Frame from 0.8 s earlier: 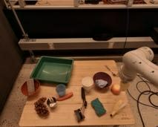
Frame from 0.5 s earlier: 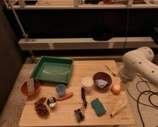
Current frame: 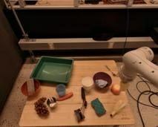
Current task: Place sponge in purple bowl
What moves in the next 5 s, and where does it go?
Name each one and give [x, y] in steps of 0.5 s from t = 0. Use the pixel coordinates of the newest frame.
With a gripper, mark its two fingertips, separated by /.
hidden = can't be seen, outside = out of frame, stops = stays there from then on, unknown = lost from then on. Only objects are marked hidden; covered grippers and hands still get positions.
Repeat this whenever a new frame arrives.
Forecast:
robot's right gripper: [121, 90]/[117, 75] [121, 90]/[117, 75] [121, 90]/[117, 75] [121, 90]/[117, 75] [112, 97]/[111, 81] [105, 111]/[107, 93] [105, 111]/[107, 94] [104, 109]/[105, 94] [102, 112]/[105, 95] [99, 115]/[102, 98] [97, 118]/[101, 101]

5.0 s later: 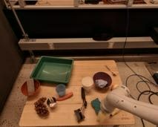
green sponge: [98, 107] [98, 107] [97, 109] [96, 106] [97, 95] [99, 85] [103, 81] [108, 76] [108, 76] [106, 79] [104, 78]
robot's right gripper: [97, 118]/[101, 101] [96, 117]/[100, 100] [94, 114]/[97, 102] [94, 105]/[94, 103] [95, 90]/[95, 89] [97, 83]/[97, 82] [98, 83]/[98, 82] [108, 74]/[108, 73] [107, 76]/[108, 75] [104, 81]/[106, 76] [101, 82]/[107, 71]

